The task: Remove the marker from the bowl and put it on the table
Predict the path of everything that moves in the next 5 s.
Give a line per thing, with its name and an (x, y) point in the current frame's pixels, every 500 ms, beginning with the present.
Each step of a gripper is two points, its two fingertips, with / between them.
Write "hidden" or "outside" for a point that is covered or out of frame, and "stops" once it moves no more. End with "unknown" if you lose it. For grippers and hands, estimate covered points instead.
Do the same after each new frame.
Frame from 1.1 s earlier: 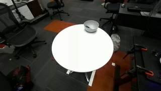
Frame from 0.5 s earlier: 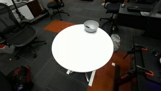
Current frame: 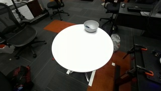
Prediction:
teal marker: (90, 28) (90, 28) (90, 28) (90, 28) (90, 28) (90, 28) (90, 28) (90, 28) (90, 26) (91, 24) (92, 25)
gripper: (118, 3)/(114, 6) (109, 8)/(105, 12) (103, 14)/(98, 18) (97, 19)/(92, 23) (93, 21)/(89, 24) (91, 22)/(87, 26) (91, 23)/(87, 27) (91, 26)/(88, 28) (89, 27)/(89, 28) (89, 22)/(88, 23) (90, 18)/(89, 18)

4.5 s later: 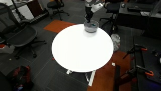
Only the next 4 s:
teal marker: (91, 24) (92, 25) (94, 28) (96, 39) (96, 48) (95, 52) (93, 53) stops
gripper: (89, 22)/(88, 23) (90, 18)/(89, 18) (91, 27)/(90, 28) (93, 38)/(92, 39) (93, 46)/(92, 48) (91, 51)/(90, 52) (90, 51)/(89, 53) (90, 46)/(86, 51) (95, 36)/(90, 43)

